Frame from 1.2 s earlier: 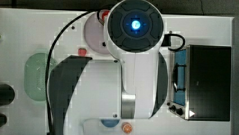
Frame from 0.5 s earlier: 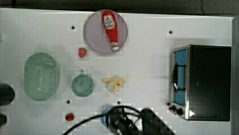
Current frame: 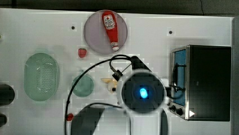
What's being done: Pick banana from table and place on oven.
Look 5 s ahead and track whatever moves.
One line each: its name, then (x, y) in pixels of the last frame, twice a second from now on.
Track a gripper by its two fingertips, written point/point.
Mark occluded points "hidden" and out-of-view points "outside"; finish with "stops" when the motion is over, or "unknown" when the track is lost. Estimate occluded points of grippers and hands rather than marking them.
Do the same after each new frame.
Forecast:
peeled yellow banana: (114, 84) (114, 84) (114, 84) hidden hidden hidden hidden hidden (138, 71) (177, 74) hidden
gripper: (137, 97)/(121, 80) (130, 96)/(117, 83) (125, 83)/(112, 72) (120, 89)/(109, 78) (116, 84)/(110, 77) (115, 84)/(111, 79) (117, 77)/(112, 72) (120, 74)/(114, 66) (138, 76)/(131, 68) (191, 75)/(185, 67) (225, 89)/(218, 83)

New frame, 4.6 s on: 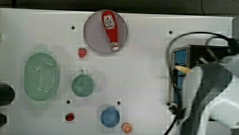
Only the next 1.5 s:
gripper: (206, 79)/(199, 71) (227, 93)/(220, 87) (231, 94)/(215, 82) (226, 93)/(207, 79)

